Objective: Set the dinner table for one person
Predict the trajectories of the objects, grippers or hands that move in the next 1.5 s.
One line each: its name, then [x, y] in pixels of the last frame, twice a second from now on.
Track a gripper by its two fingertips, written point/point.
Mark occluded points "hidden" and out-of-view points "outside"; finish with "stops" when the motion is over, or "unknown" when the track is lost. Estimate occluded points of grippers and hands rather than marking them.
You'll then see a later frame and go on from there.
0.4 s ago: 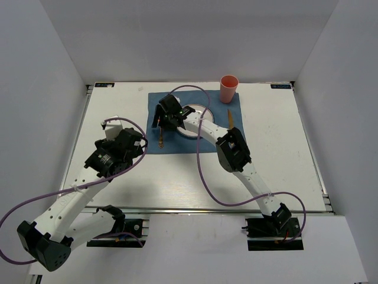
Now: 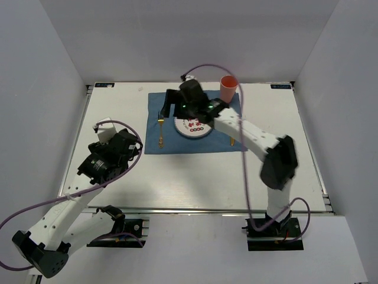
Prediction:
robot's left gripper: [108, 155]/[128, 146] [98, 153]/[120, 142] [95, 160]/[117, 150] [95, 161]/[117, 152]
robot's right gripper: [162, 112]/[179, 113] [236, 134]/[258, 133] [269, 146]/[293, 147] [270, 148]/[295, 150]

